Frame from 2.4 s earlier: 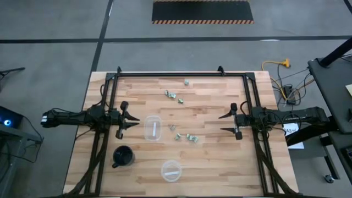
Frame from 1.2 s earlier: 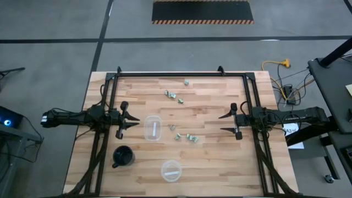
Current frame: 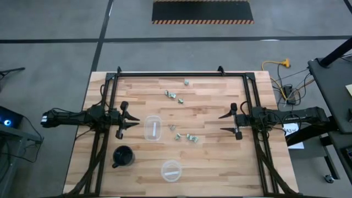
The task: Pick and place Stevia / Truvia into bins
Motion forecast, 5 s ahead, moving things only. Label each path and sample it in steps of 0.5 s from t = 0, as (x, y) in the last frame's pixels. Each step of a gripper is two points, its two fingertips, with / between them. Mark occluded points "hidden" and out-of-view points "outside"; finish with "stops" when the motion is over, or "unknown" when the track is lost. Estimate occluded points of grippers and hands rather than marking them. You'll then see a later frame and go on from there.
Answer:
robot's right gripper: (220, 128)/(218, 119) (220, 128)/(218, 119) (220, 128)/(218, 119) (220, 128)/(218, 119) (220, 128)/(218, 119) (235, 115)/(234, 104) (255, 106)/(254, 95) (223, 114)/(222, 103) (208, 121)/(206, 111) (202, 126)/(200, 117) (199, 132)/(198, 124)

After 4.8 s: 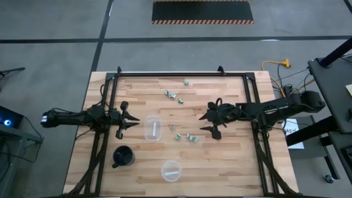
green and white sweetener packet: (190, 137) (190, 137) (190, 137) (190, 137) (190, 137) (190, 137) (190, 136) (191, 133) (192, 128) (192, 132) (191, 138)
robot's right gripper: (200, 129)/(199, 121) (195, 138)/(195, 130) (194, 140)/(194, 132) (193, 143)/(192, 136) (193, 143)/(192, 136) (193, 140)/(192, 139) (193, 138)/(193, 138) (193, 132)/(193, 132) (192, 128)/(192, 128) (197, 122)/(197, 122) (191, 136)/(191, 136)

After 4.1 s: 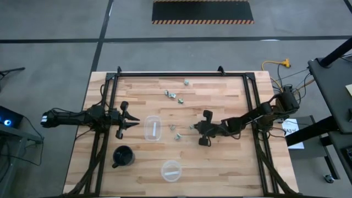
green and white sweetener packet: (193, 127) (192, 133) (191, 139) (189, 146) (183, 153) (177, 160) (174, 164) (174, 166) (174, 170) (174, 175) (174, 176)
robot's right gripper: (193, 126)/(193, 126) (196, 125)/(196, 125) (190, 138)/(190, 138) (188, 147)/(188, 147) (183, 153)/(183, 153) (175, 161)/(175, 161) (173, 165)/(173, 165) (174, 166)/(174, 166) (174, 167)/(174, 166) (175, 168)/(173, 164) (178, 163)/(175, 158)

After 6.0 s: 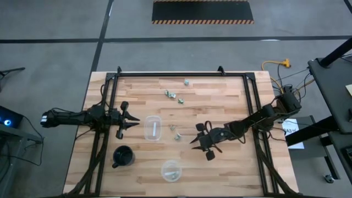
green and white sweetener packet: (195, 141) (195, 141) (195, 141) (195, 141) (195, 141) (195, 141) (194, 140) (193, 140) (189, 139) (188, 148) (185, 156)
robot's right gripper: (191, 148)/(190, 144) (193, 143)/(193, 140) (194, 142)/(193, 138) (195, 142)/(194, 137) (195, 142)/(194, 136) (194, 142)/(194, 137) (193, 142)/(192, 137) (193, 139)/(193, 139) (189, 139)/(189, 139) (187, 151)/(187, 151) (184, 157)/(184, 157)

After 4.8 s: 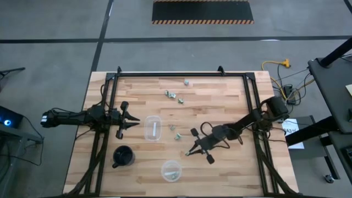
green and white sweetener packet: (188, 154) (180, 160) (175, 166) (175, 167) stops
robot's right gripper: (187, 155)/(186, 154) (180, 161)/(179, 161) (175, 167)/(175, 167) (175, 168)/(174, 167) (176, 169)/(173, 166) (176, 169)/(173, 165) (174, 168)/(171, 165) (174, 134)/(175, 130) (186, 123)/(187, 120) (187, 136)/(185, 133) (184, 128)/(183, 126)

